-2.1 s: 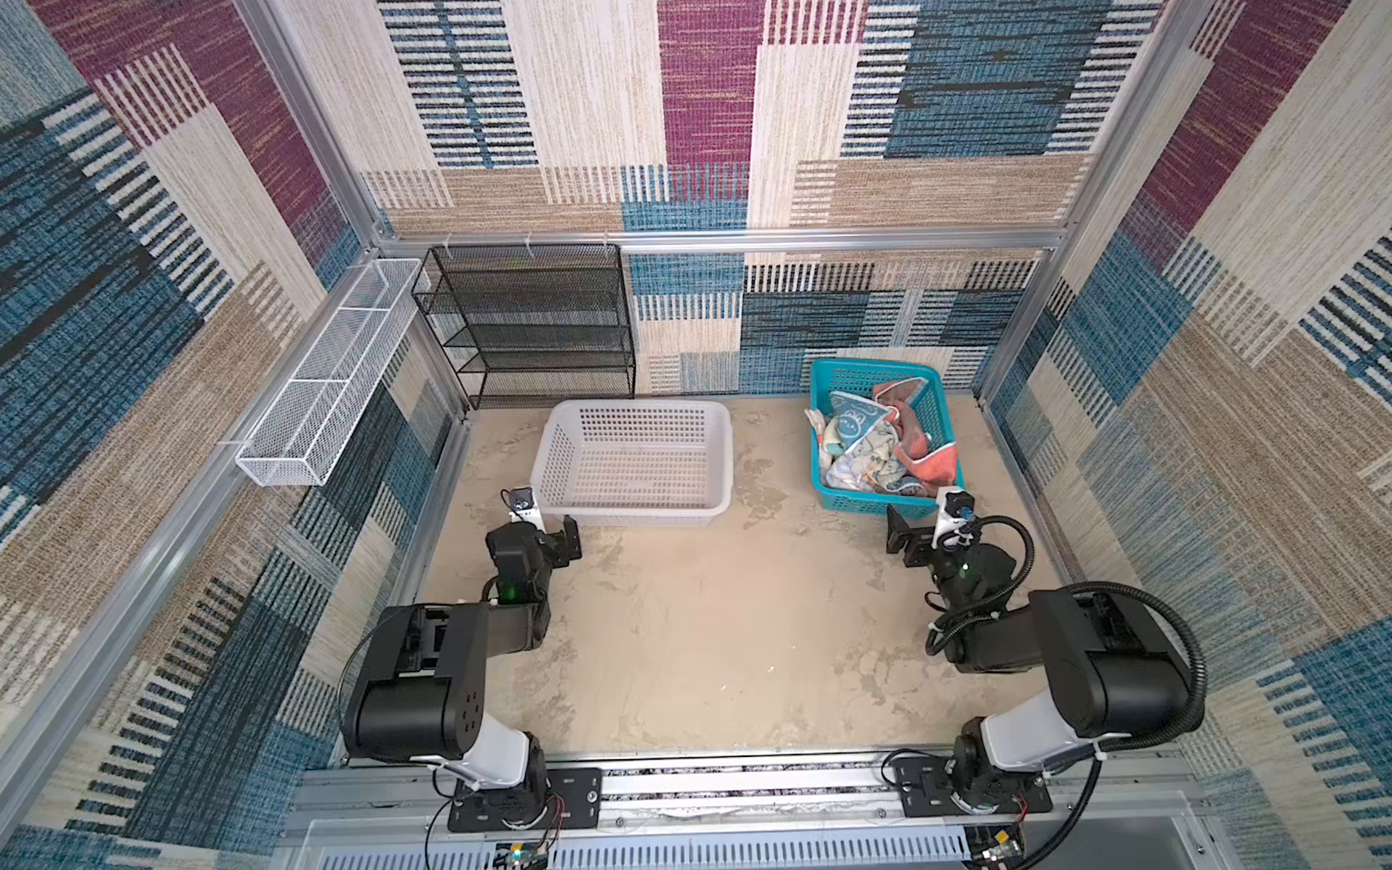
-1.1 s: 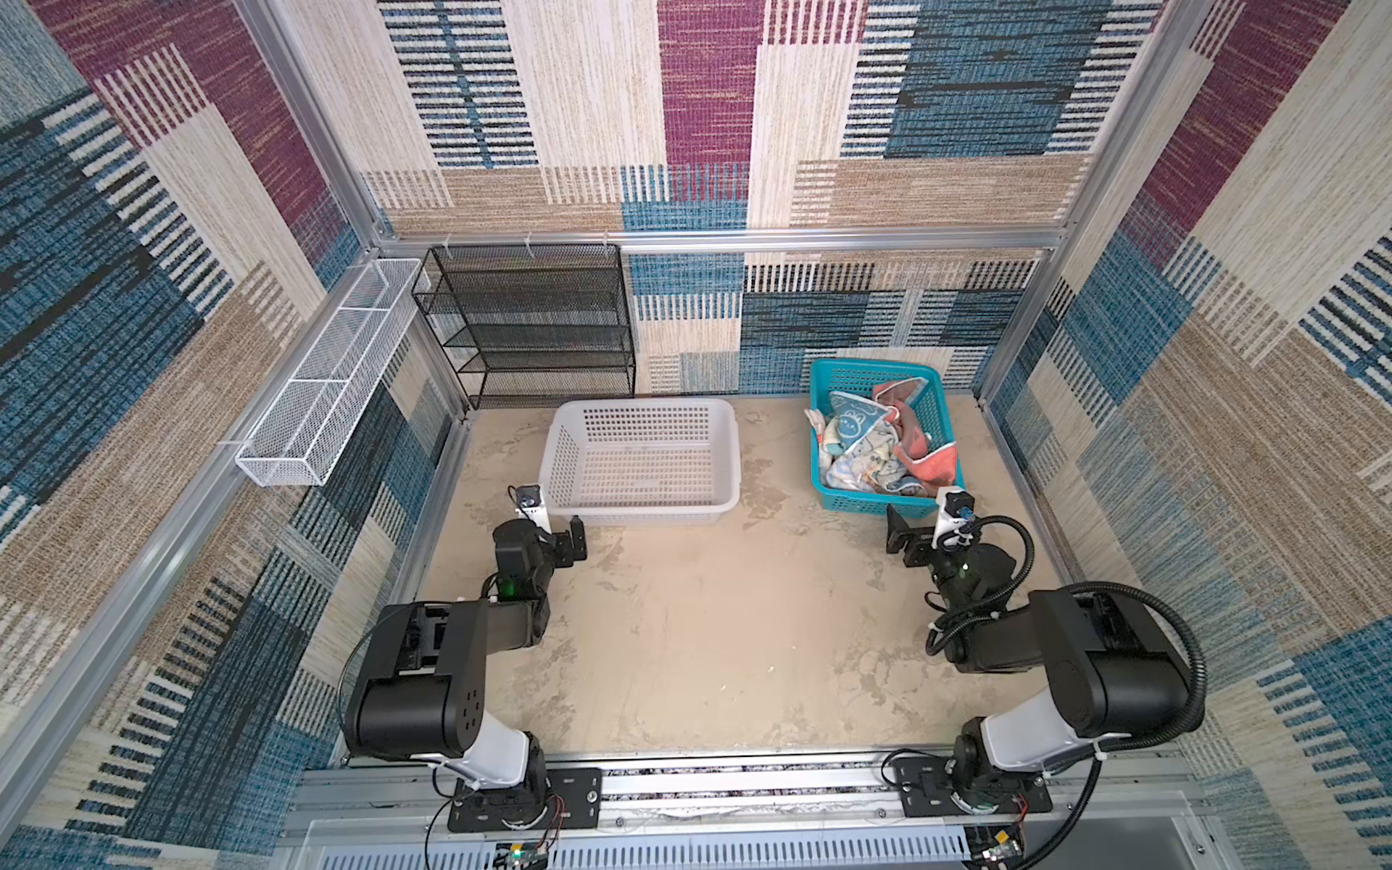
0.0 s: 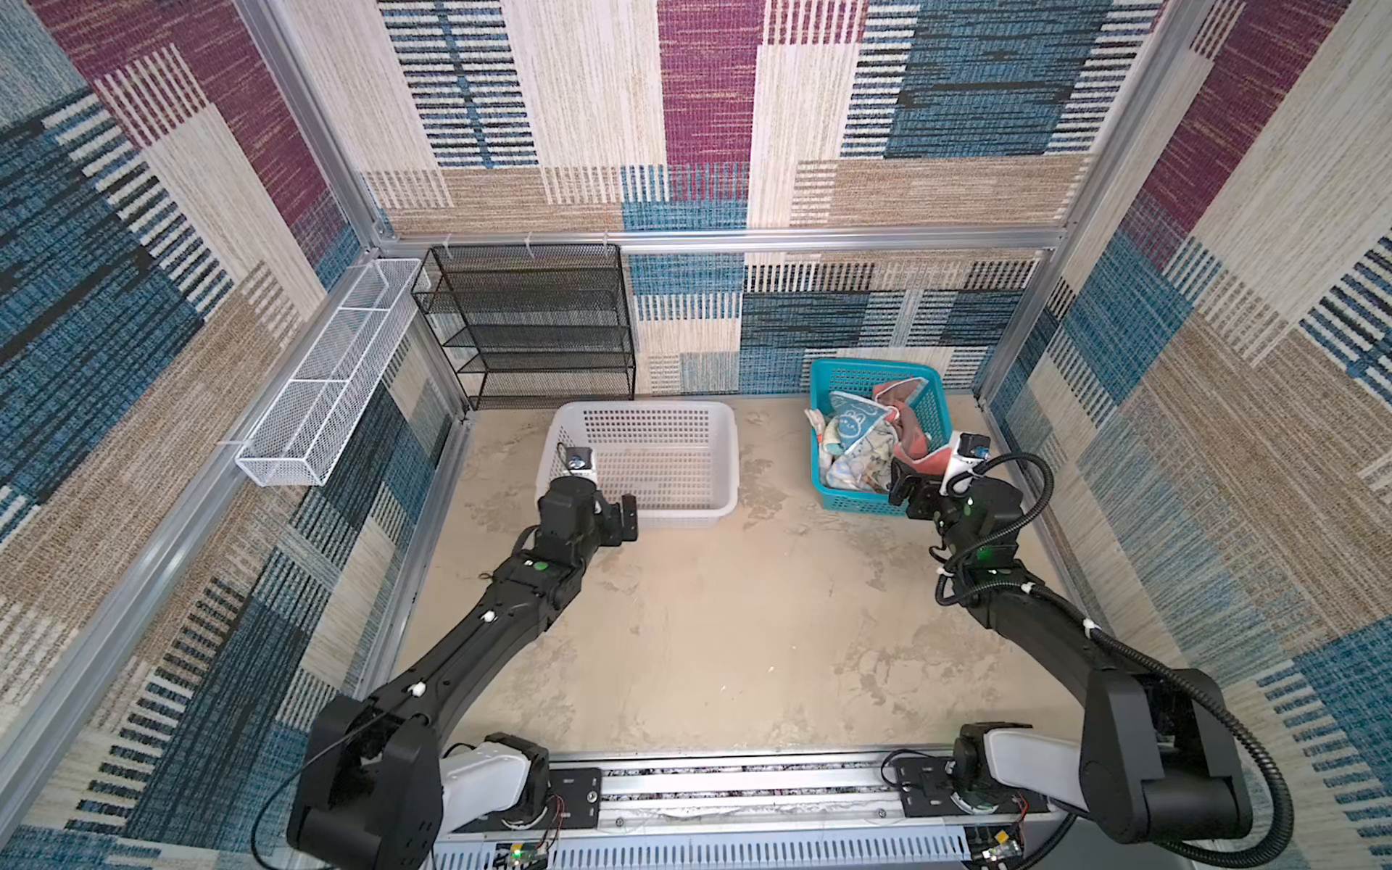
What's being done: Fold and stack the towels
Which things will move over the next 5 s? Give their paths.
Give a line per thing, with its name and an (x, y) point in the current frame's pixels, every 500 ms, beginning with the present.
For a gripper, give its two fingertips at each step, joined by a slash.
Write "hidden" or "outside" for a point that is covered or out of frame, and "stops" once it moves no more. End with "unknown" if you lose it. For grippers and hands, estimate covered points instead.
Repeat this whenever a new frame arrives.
white plastic basket: (639, 459) (637, 459) (621, 459) (553, 463) (529, 465) stops
blue and cream rabbit towel: (861, 437) (861, 437) (861, 437) (861, 437) (861, 437) (864, 418) (846, 404) (760, 471) (764, 535) (759, 523) (759, 520)
robot's left gripper: (570, 499)/(628, 498) (688, 465)/(741, 475) (675, 480)/(726, 490) (598, 493)/(650, 495) (578, 489)/(633, 488) (634, 472)/(690, 476) (640, 474)/(696, 479) (612, 482)/(672, 486) (609, 507)/(667, 512) (632, 525)/(685, 530) (661, 543)/(704, 569)
robot's right gripper: (895, 461)/(948, 465) (886, 460)/(937, 469) (878, 456)/(927, 464) (867, 434)/(914, 442) (844, 433)/(871, 438) (870, 381)/(871, 381) (857, 326)/(857, 325) (772, 413)/(773, 412) (756, 444)/(757, 444) (750, 451)/(786, 436) (783, 500)/(819, 476)

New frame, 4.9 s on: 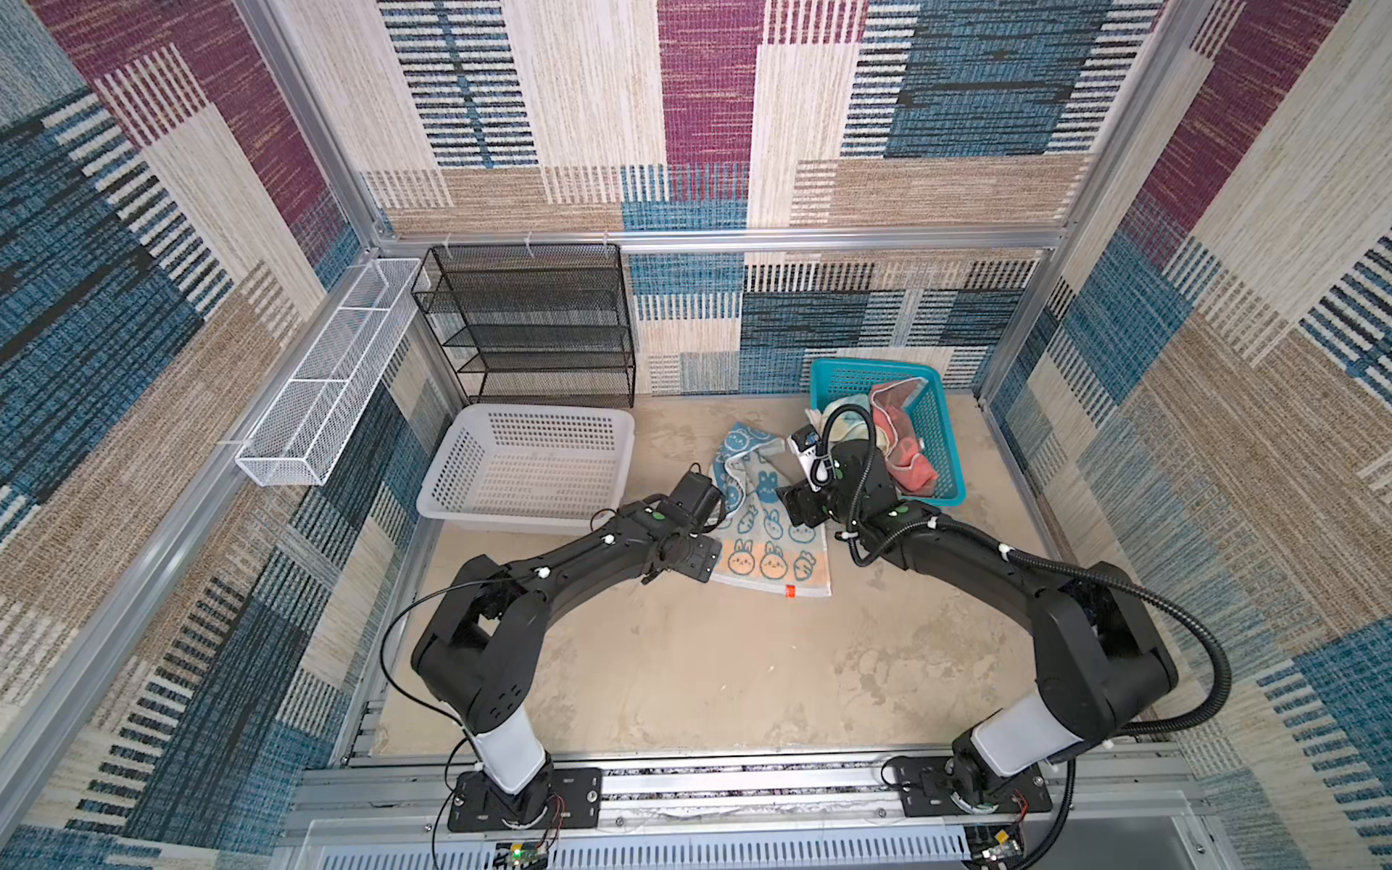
robot's left gripper: (658, 539)/(704, 559) (672, 556)/(697, 583) (682, 568)/(698, 587) (686, 565)/(700, 580) (689, 565)/(691, 567) (662, 570)/(664, 572) (660, 571)/(662, 574) stops
robot's right gripper: (778, 491)/(815, 469) (785, 509)/(820, 481) (788, 521)/(817, 493) (787, 543)/(809, 509) (795, 564)/(811, 528) (785, 590)/(794, 556) (784, 606)/(791, 573) (777, 604)/(781, 580) (775, 587)/(775, 586) (781, 590)/(785, 571) (782, 589)/(785, 578)

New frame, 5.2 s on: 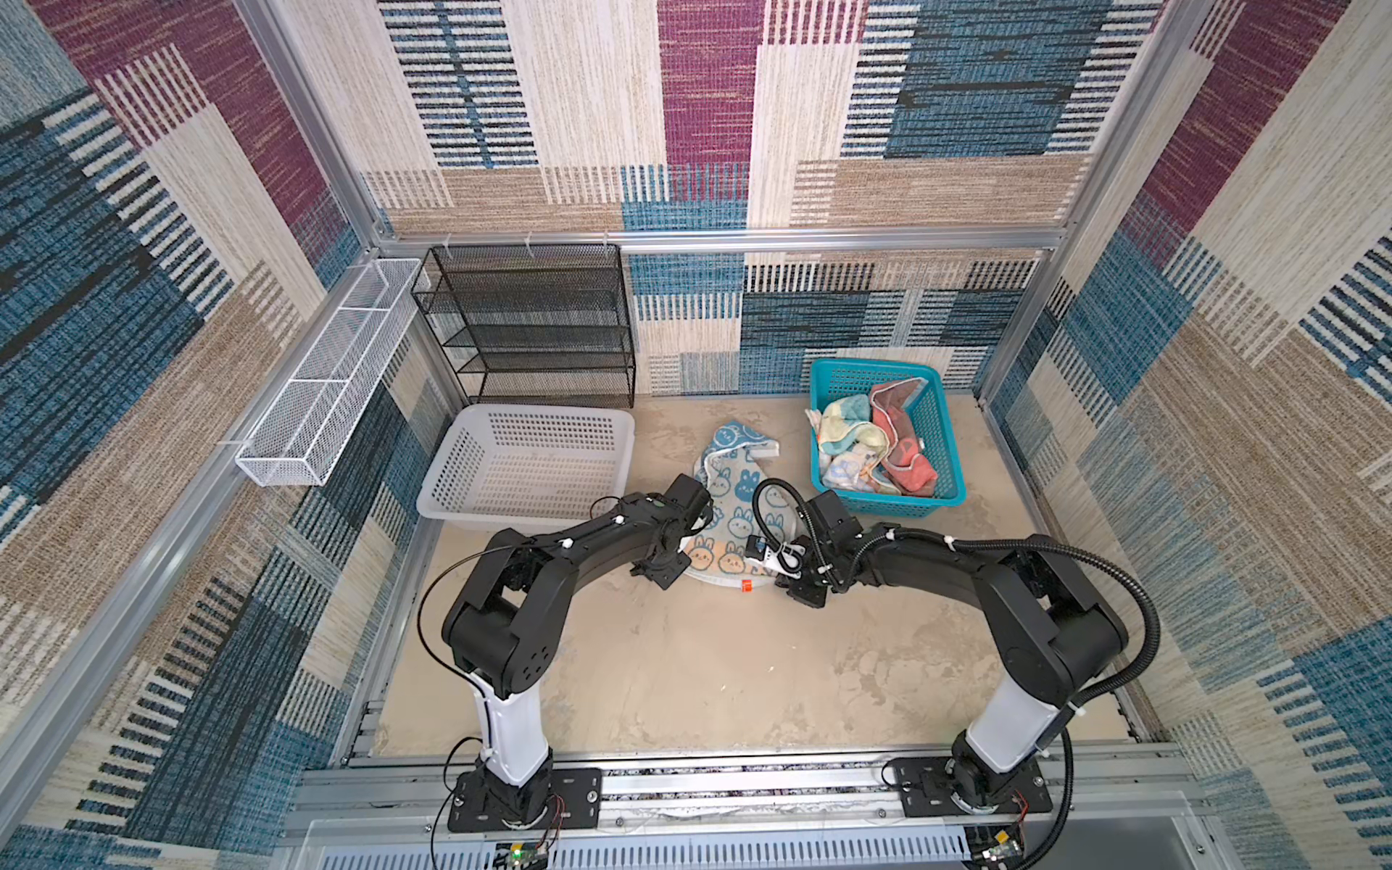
blue and cream rabbit towel: (735, 513) (745, 481) (751, 443) (750, 468) (746, 517) (740, 543) (732, 522) (731, 509) (733, 522) (735, 530) (737, 533)
robot's left gripper: (652, 564)/(654, 567) (675, 513)/(677, 515) (682, 407)/(686, 408) (646, 409)/(650, 409) (614, 453)/(617, 454) (630, 435)/(633, 435) (635, 412)/(638, 412) (649, 424)/(651, 424) (653, 488)/(656, 488) (659, 502)/(662, 503) (664, 540)/(667, 540)
robot's right gripper: (780, 585)/(781, 583) (785, 518)/(786, 516) (819, 390)/(820, 388) (841, 381)/(843, 379) (861, 431)/(862, 429) (840, 414)/(842, 413) (794, 405)/(795, 404) (792, 413)/(794, 412) (793, 492)/(795, 491) (801, 512)/(802, 511) (796, 562)/(797, 561)

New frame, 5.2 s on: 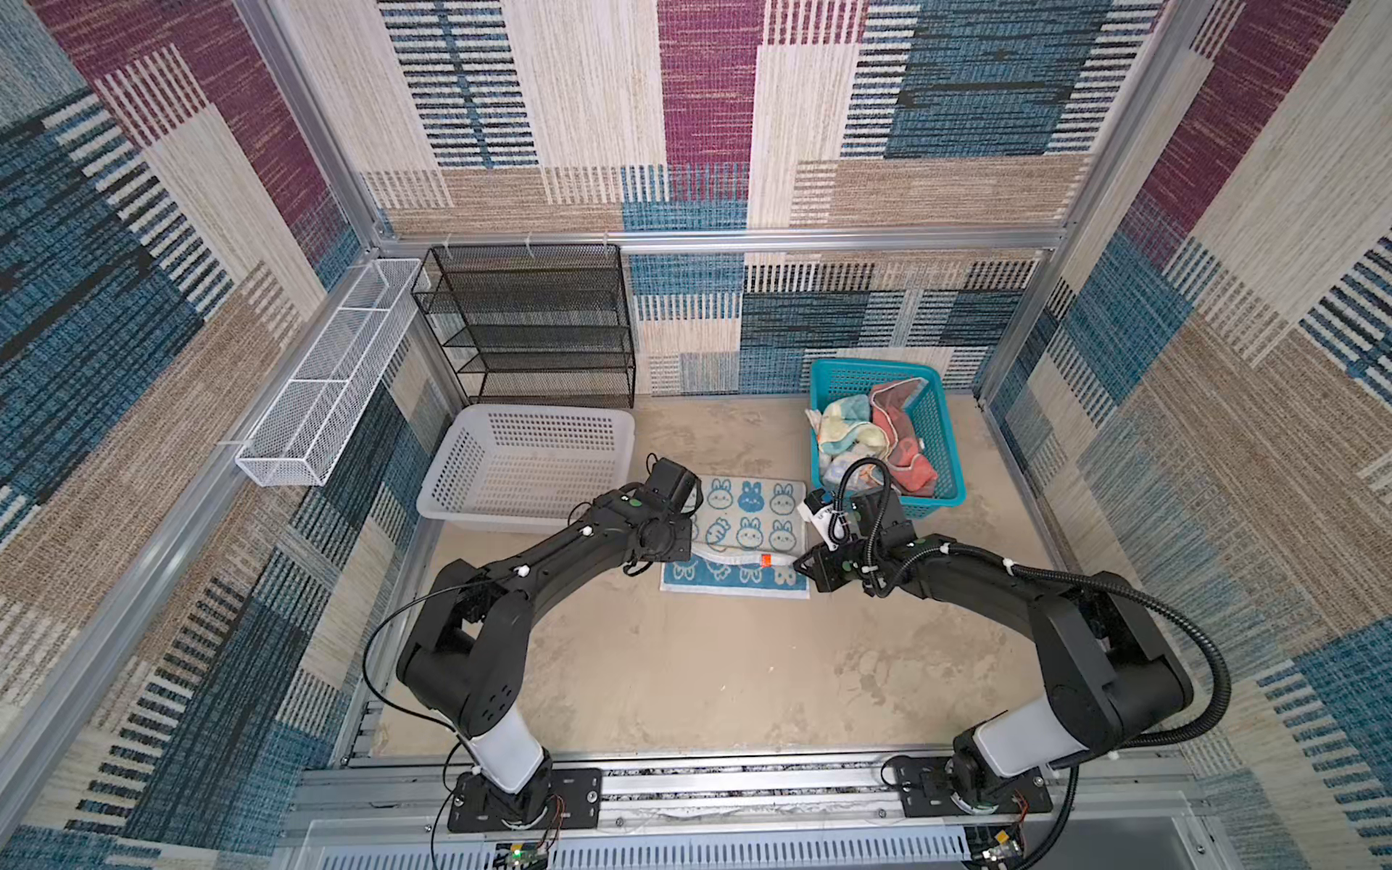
teal plastic basket: (883, 435) (883, 435) (883, 435) (883, 435) (883, 435) (883, 435) (883, 435) (883, 435) (896, 428) (909, 422) (909, 422)
blue and cream rabbit towel: (737, 535) (737, 535) (737, 535) (737, 536) (737, 540) (737, 544) (737, 545) (731, 550) (728, 558) stops
robot's left gripper: (667, 545)/(670, 545) (668, 544)/(671, 544) (666, 555)/(668, 555) (667, 566)/(669, 566) (646, 572)/(666, 573) (671, 523)/(691, 526) (676, 549)/(693, 552) (668, 569)/(685, 570) (661, 583)/(679, 583) (663, 550)/(689, 550) (647, 508)/(671, 507)
robot's right gripper: (795, 567)/(796, 566) (793, 565)/(794, 565) (793, 574)/(794, 574) (790, 588)/(792, 588) (791, 589)/(810, 582) (777, 542)/(798, 537) (773, 544)/(792, 541) (771, 538)/(790, 535) (761, 482)/(781, 479) (809, 485)/(833, 484) (780, 492)/(802, 489)

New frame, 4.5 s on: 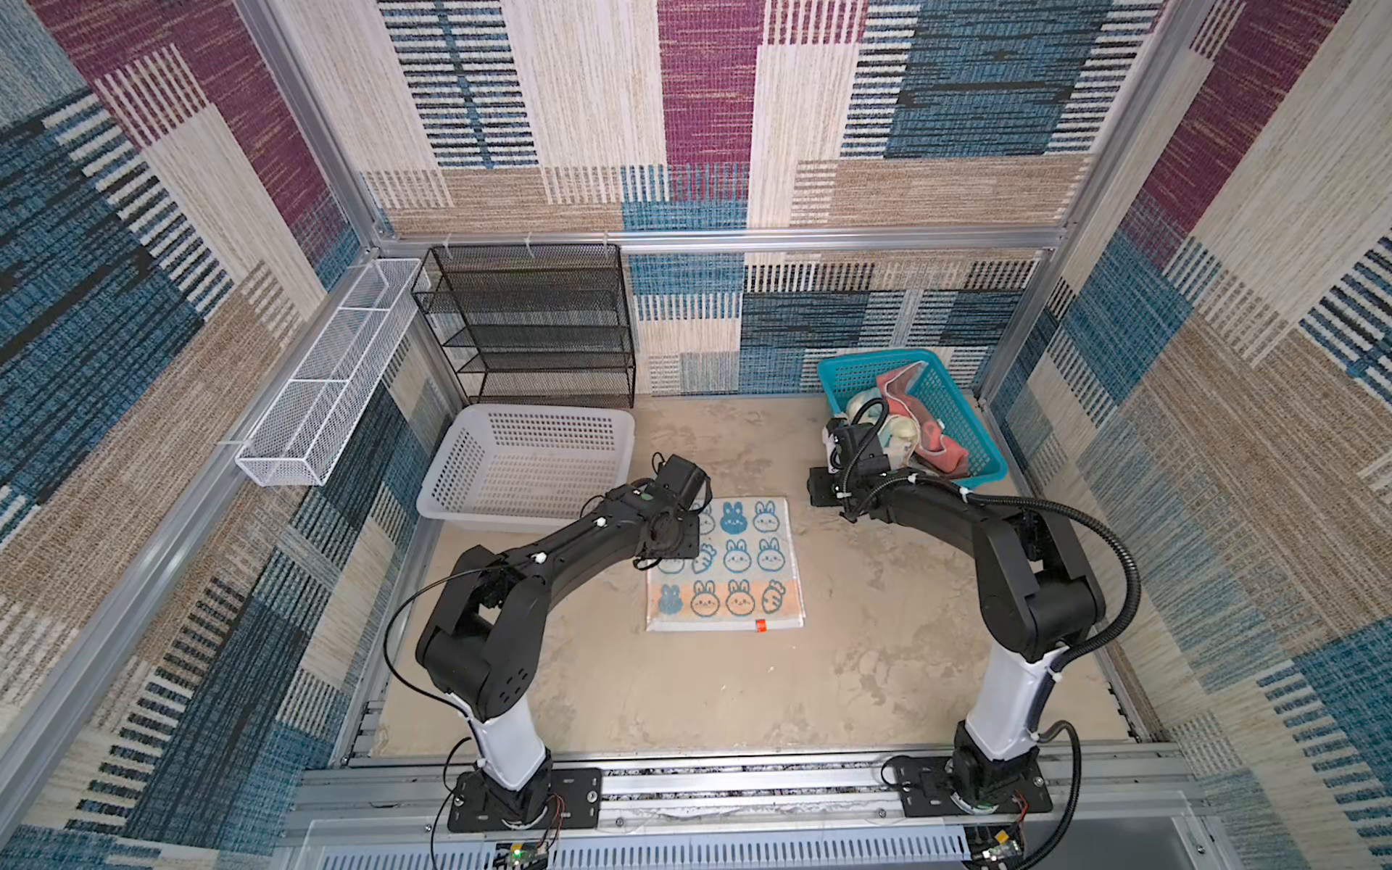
blue and cream rabbit towel: (724, 565) (724, 565) (724, 565) (727, 562) (734, 560) (736, 560) (735, 561) (735, 547) (735, 525) (736, 532) (737, 544)
robot's left gripper: (663, 545)/(688, 545) (647, 507)/(671, 506) (646, 504)/(669, 503) (649, 504)/(670, 505) (669, 496)/(689, 497) (673, 482)/(690, 482) (677, 489)/(681, 489) (677, 488)/(678, 488) (669, 458)/(671, 458) (662, 468)/(664, 468) (664, 502)/(666, 502)
robot's right gripper: (808, 485)/(832, 484) (779, 494)/(800, 490) (769, 502)/(787, 498) (782, 503)/(783, 503) (802, 503)/(803, 502) (804, 508)/(804, 508) (803, 511)/(803, 510) (801, 502)/(802, 502) (802, 465)/(803, 465) (802, 480)/(802, 480) (804, 515)/(804, 515)

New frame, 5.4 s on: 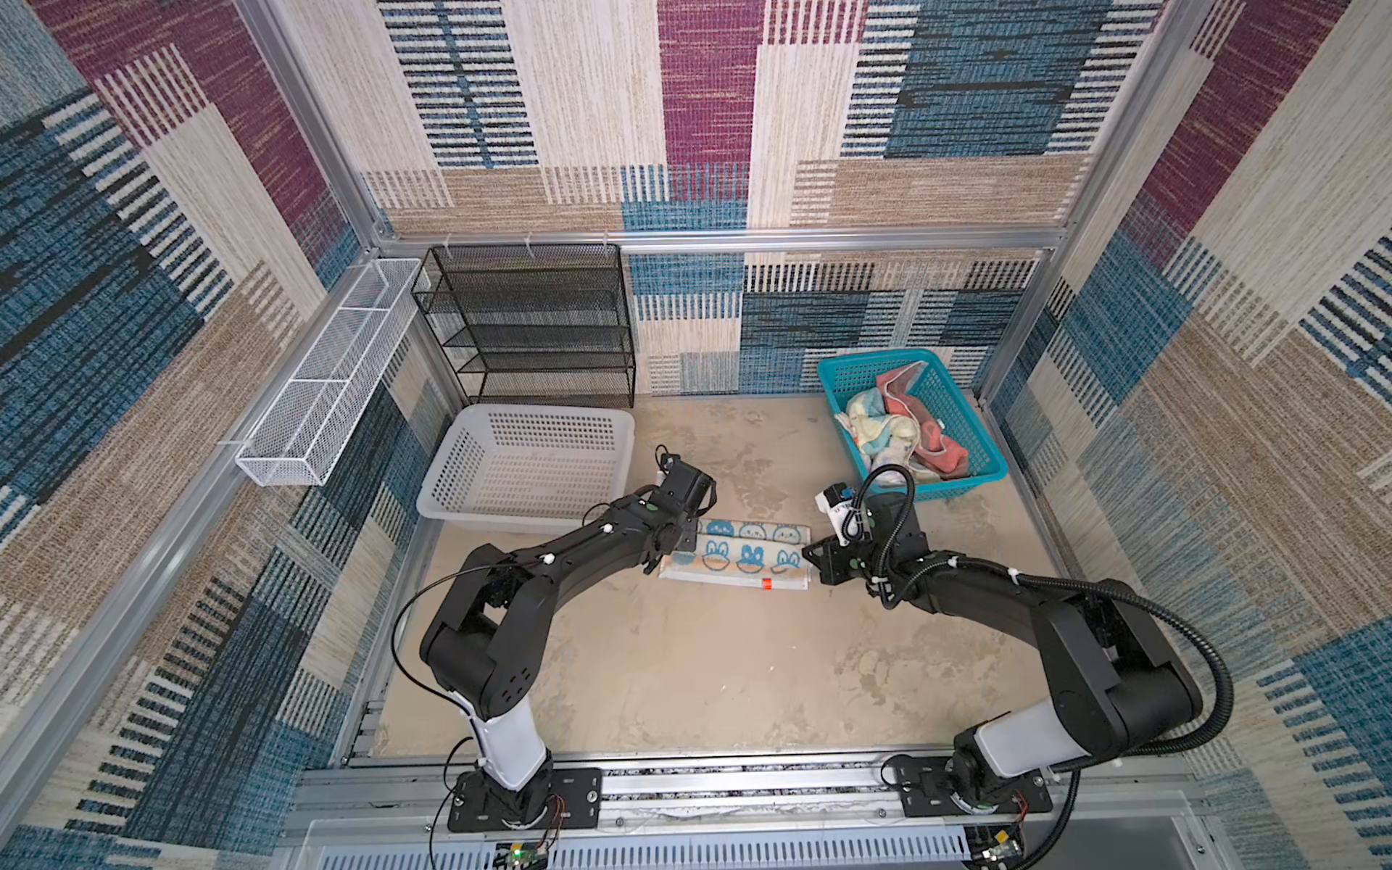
blue and cream rabbit towel: (737, 552) (739, 557) (739, 559) (739, 558) (743, 553) (738, 545) (698, 522) (638, 487) (587, 473) (559, 489) (552, 494)
robot's left gripper: (665, 526)/(667, 526) (660, 550)/(676, 551) (665, 543)/(694, 546) (649, 558)/(687, 558) (676, 550)/(696, 549) (689, 539)/(693, 539) (657, 480)/(661, 481) (592, 435)/(597, 435) (531, 431)/(535, 431) (511, 461)/(515, 461) (468, 469)/(518, 476)
robot's right gripper: (803, 552)/(804, 552) (796, 569)/(809, 565) (797, 546)/(814, 543) (781, 560)/(797, 558) (775, 561)/(790, 559) (776, 554)/(793, 552) (784, 519)/(822, 511) (793, 510)/(833, 496) stops

